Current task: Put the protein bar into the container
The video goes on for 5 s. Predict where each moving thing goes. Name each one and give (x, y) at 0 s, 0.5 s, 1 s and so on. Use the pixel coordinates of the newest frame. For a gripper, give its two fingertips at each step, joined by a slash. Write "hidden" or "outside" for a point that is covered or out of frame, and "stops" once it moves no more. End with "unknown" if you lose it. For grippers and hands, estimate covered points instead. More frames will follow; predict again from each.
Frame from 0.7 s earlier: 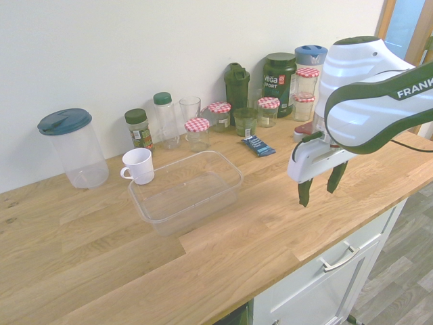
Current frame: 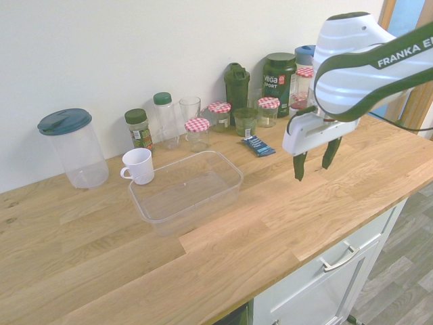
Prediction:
blue protein bar: (258, 146) (258, 146) (258, 146) (258, 146) (258, 146) (258, 146) (259, 145) (261, 137) (264, 129) (255, 131) (232, 146)
white gripper with dark fingers: (299, 181)/(325, 169) (273, 152)/(296, 141) (260, 146)/(283, 135) (255, 150)/(277, 141) (252, 152)/(273, 142) (251, 151)/(271, 142) (251, 151)/(271, 142) (255, 142)/(271, 134) (258, 133)/(272, 127) (249, 136)/(261, 129) (227, 153)/(238, 143)

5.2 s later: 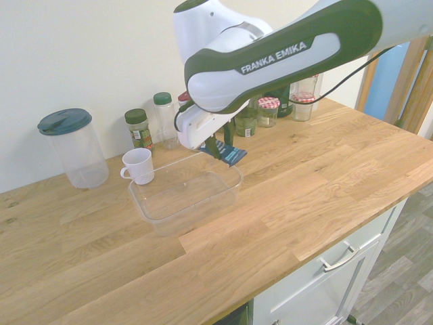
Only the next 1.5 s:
blue protein bar: (223, 152) (206, 167) (205, 172) (208, 184)
white gripper with dark fingers: (219, 159)/(229, 149) (202, 174)/(212, 163) (201, 178)/(211, 167) (198, 178)/(212, 167)

